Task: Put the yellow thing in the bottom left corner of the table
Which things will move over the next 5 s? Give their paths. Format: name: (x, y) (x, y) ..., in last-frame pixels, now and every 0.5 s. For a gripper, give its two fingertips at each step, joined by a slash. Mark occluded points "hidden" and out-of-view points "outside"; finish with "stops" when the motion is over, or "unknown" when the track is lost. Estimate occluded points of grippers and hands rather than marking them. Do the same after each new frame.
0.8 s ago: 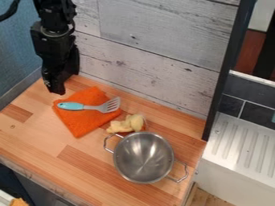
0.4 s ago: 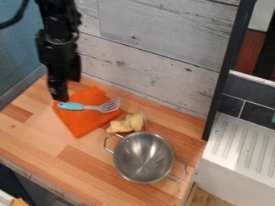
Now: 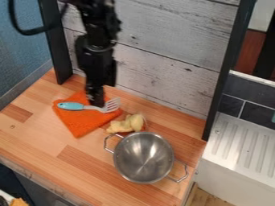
yellow plush toy: (128, 124) (128, 124) (128, 122) (128, 120) (124, 108) (110, 96) (62, 93) (24, 106) (11, 122) (12, 128) (13, 126)
black robot gripper: (99, 106)/(112, 85) (124, 120)/(139, 100) (132, 124)/(145, 110) (136, 126)/(147, 118) (133, 115)/(145, 107) (120, 104)/(132, 94) (74, 98)/(84, 88) (38, 111)/(48, 100) (25, 125)/(35, 114) (19, 133)/(34, 115) (19, 132)/(37, 112)

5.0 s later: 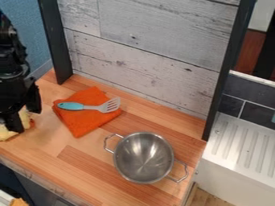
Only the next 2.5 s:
black robot gripper: (19, 132)/(37, 112) (24, 118)/(44, 98) (30, 104)/(50, 85) (32, 98)/(52, 79) stops

